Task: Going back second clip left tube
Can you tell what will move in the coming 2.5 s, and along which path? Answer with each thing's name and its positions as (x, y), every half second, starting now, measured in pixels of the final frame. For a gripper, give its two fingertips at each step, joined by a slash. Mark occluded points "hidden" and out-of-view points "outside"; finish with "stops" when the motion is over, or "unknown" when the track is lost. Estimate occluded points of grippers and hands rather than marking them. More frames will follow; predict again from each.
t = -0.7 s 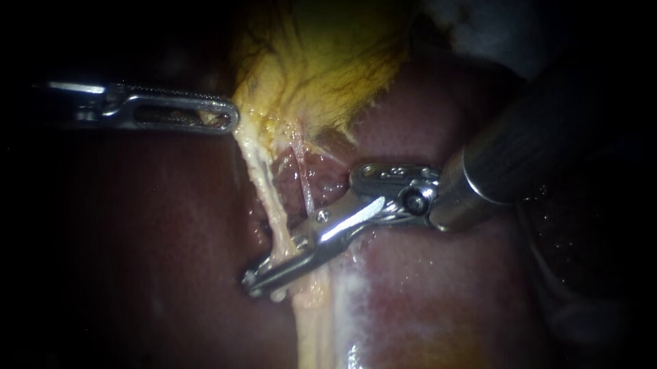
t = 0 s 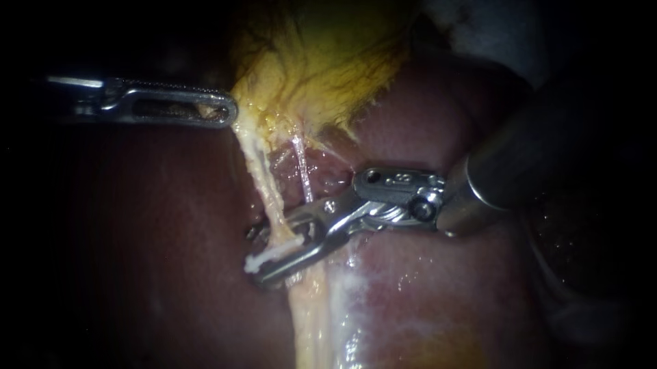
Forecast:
white surgical clip: (274, 253) (274, 253) (274, 253) (274, 253) (282, 258) (289, 262)
yellow gallbladder with tubes: (312, 75) (312, 75) (312, 75) (312, 75) (320, 76) (328, 78)
left gripper: (234, 105)/(235, 113) (233, 105)/(234, 113) (232, 105)/(233, 113) (232, 105)/(233, 113) (251, 112)/(252, 121) (270, 119)/(271, 129)
right gripper: (249, 234)/(256, 284) (286, 209)/(288, 277) (354, 191)/(361, 260) (390, 178)/(394, 246) (396, 178)/(399, 246) (401, 177)/(404, 245)

